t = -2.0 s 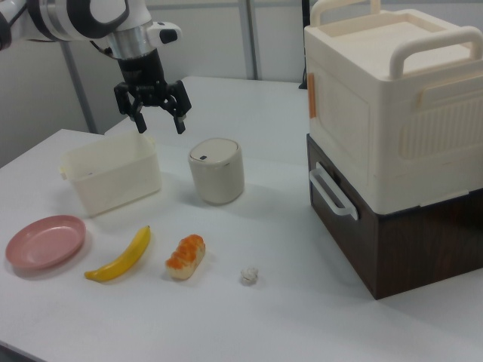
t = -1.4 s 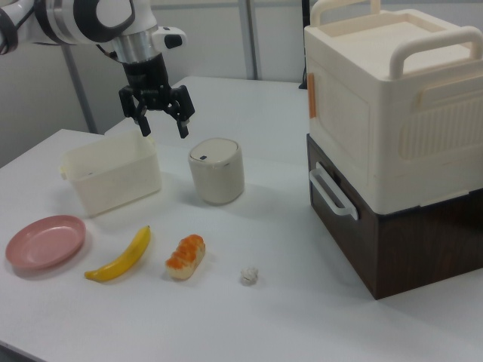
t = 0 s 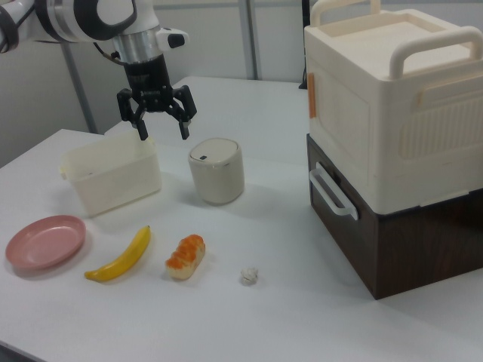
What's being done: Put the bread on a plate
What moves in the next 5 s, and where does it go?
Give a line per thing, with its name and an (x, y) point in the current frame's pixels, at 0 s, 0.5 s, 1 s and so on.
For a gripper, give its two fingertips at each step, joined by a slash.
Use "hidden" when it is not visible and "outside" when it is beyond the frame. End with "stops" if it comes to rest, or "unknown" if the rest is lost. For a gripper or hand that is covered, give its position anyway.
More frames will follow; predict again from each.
orange-topped bread roll: (186, 256) (186, 256) (186, 256) (186, 256) (186, 256) (186, 256) (186, 256) (186, 256) (186, 256) (187, 255) (178, 241)
gripper: (186, 138)/(148, 139) (184, 137)/(147, 138) (183, 141)/(146, 141) (180, 160)/(143, 159) (187, 187)/(151, 184) (189, 222)/(154, 217) (200, 247)/(166, 240) (203, 267)/(170, 260) (204, 273)/(175, 266) (199, 272)/(181, 267) (198, 262)/(182, 259)

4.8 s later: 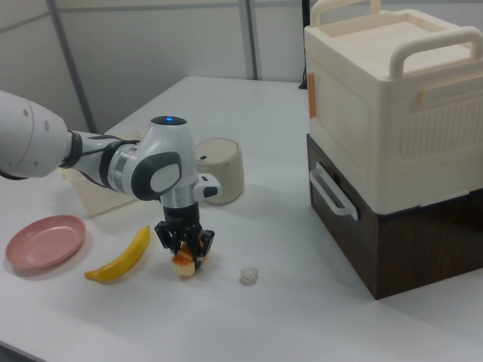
orange-topped bread roll: (187, 254) (167, 224) (136, 214) (98, 216) (61, 217) (48, 224) (49, 233) (50, 242) stops
gripper: (198, 268)/(182, 265) (188, 242)/(172, 240) (152, 213)/(135, 212) (103, 212)/(86, 213) (70, 222)/(51, 223) (54, 236)/(34, 238) (62, 229)/(24, 232) (84, 188)/(47, 188) (135, 170)/(100, 167) (164, 161)/(131, 156) (182, 148)/(151, 142)

